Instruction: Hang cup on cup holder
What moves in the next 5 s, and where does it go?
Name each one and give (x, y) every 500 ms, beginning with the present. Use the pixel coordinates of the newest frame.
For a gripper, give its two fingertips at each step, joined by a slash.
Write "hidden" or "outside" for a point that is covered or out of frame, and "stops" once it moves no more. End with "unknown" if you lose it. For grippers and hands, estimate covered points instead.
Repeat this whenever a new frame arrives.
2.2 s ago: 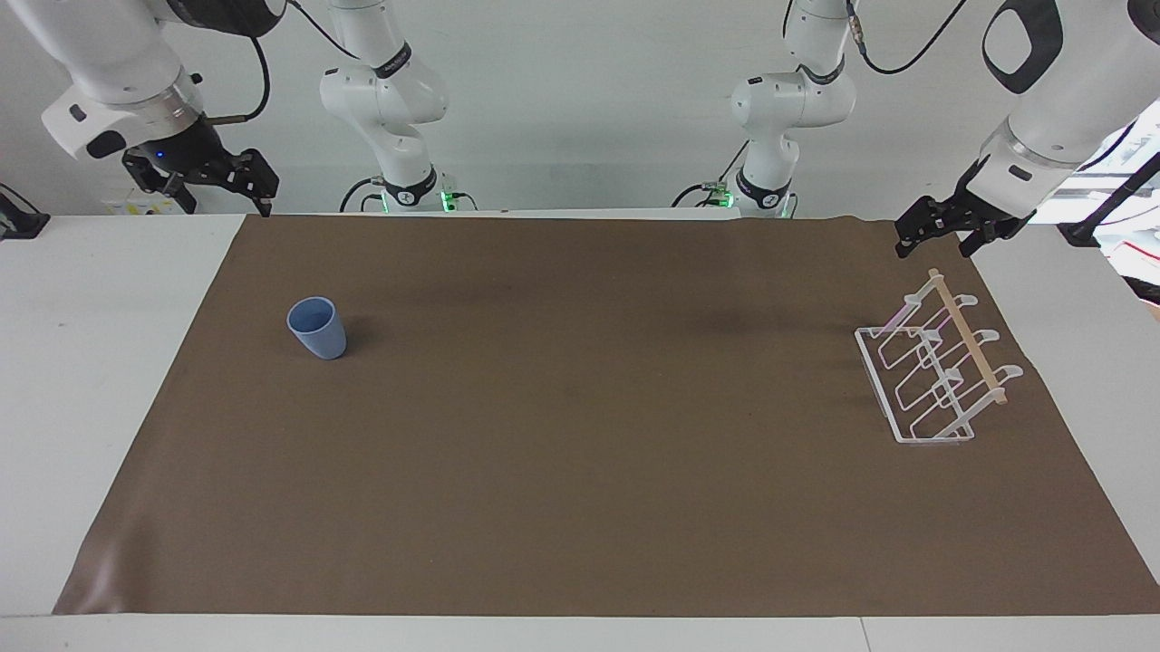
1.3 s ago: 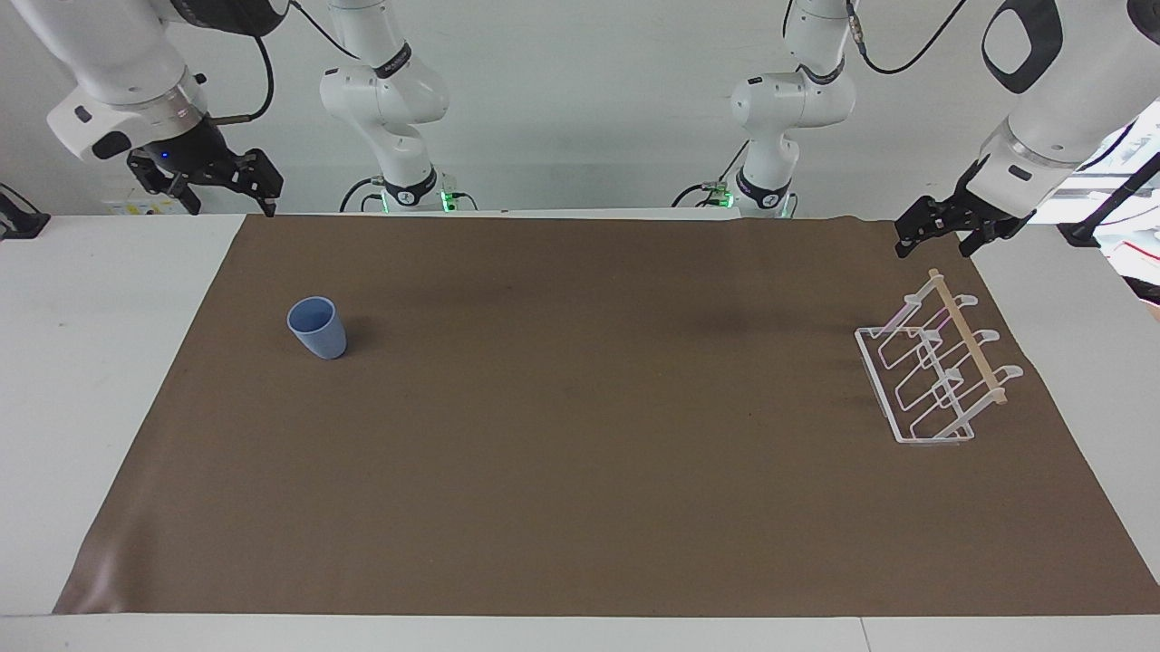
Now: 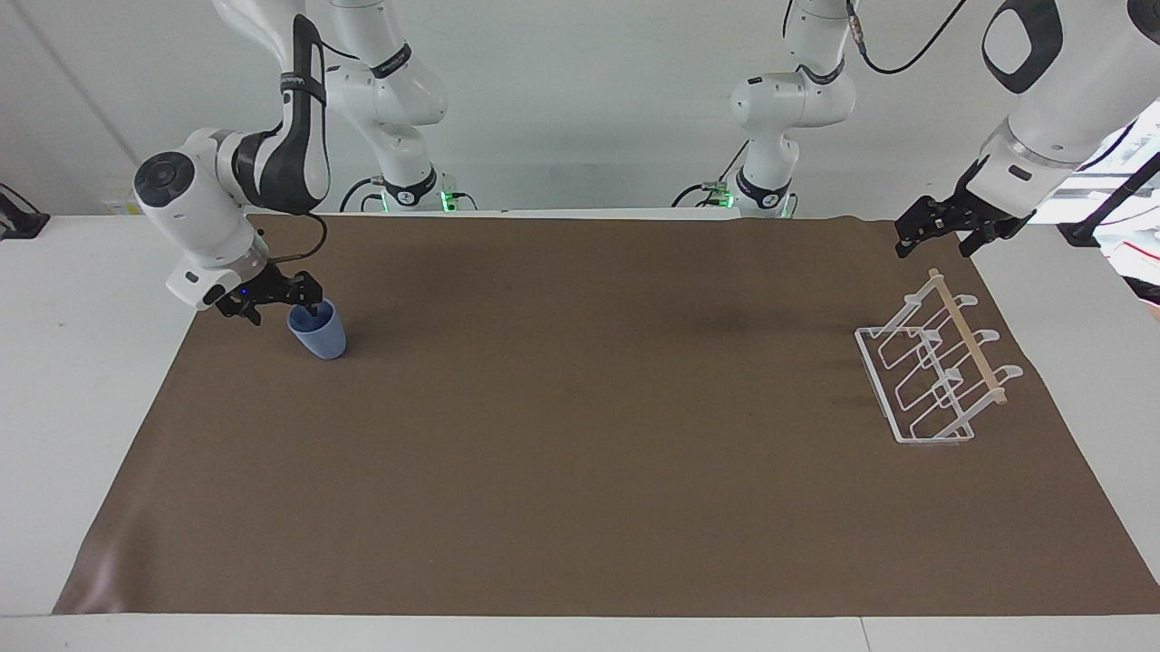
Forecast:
blue cup: (317, 328) (317, 328) (321, 324) (366, 311) (464, 288) (550, 267) (573, 259) (590, 255) stops
robot's left gripper: (905, 251)/(965, 249) (905, 251)/(965, 249) (905, 251)/(965, 249) (905, 251)/(965, 249) (842, 254)/(897, 246) (761, 254)/(790, 223) (674, 232)/(686, 191) (610, 259)/(617, 215) (599, 277)/(605, 231) (584, 280)/(588, 238) (581, 279)/(586, 242)
robot's right gripper: (261, 321)/(314, 313) (272, 325)/(309, 318) (295, 324)/(297, 323) (328, 316)/(330, 315) (462, 293)/(464, 292) (527, 274)/(529, 272) (549, 268)/(552, 267) (570, 260)/(572, 259) stops

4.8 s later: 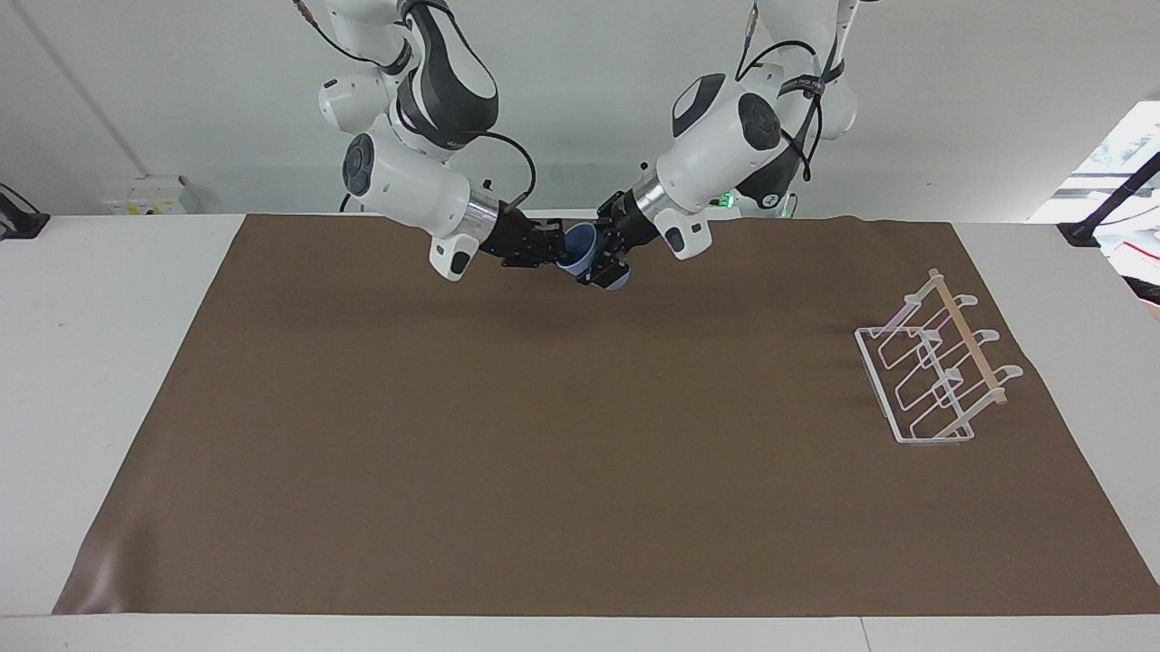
blue cup: (593, 255) (591, 255) (597, 257) (714, 280) (830, 295) (896, 327) (955, 353) (974, 355) (961, 362) (939, 384) (930, 389)
robot's left gripper: (581, 279)/(586, 242) (580, 278)/(584, 241) (582, 279)/(586, 242) (698, 301)/(708, 264) (812, 319)/(829, 278) (898, 356)/(906, 309) (966, 384)/(962, 335) (986, 385)/(978, 337) (971, 386)/(963, 340) (969, 406)/(961, 351) (968, 383)/(960, 326)
robot's right gripper: (569, 262)/(571, 261) (566, 263)/(576, 258) (499, 285)/(541, 266) (365, 288)/(419, 280) (266, 225)/(331, 227) (239, 218)/(305, 223) stops

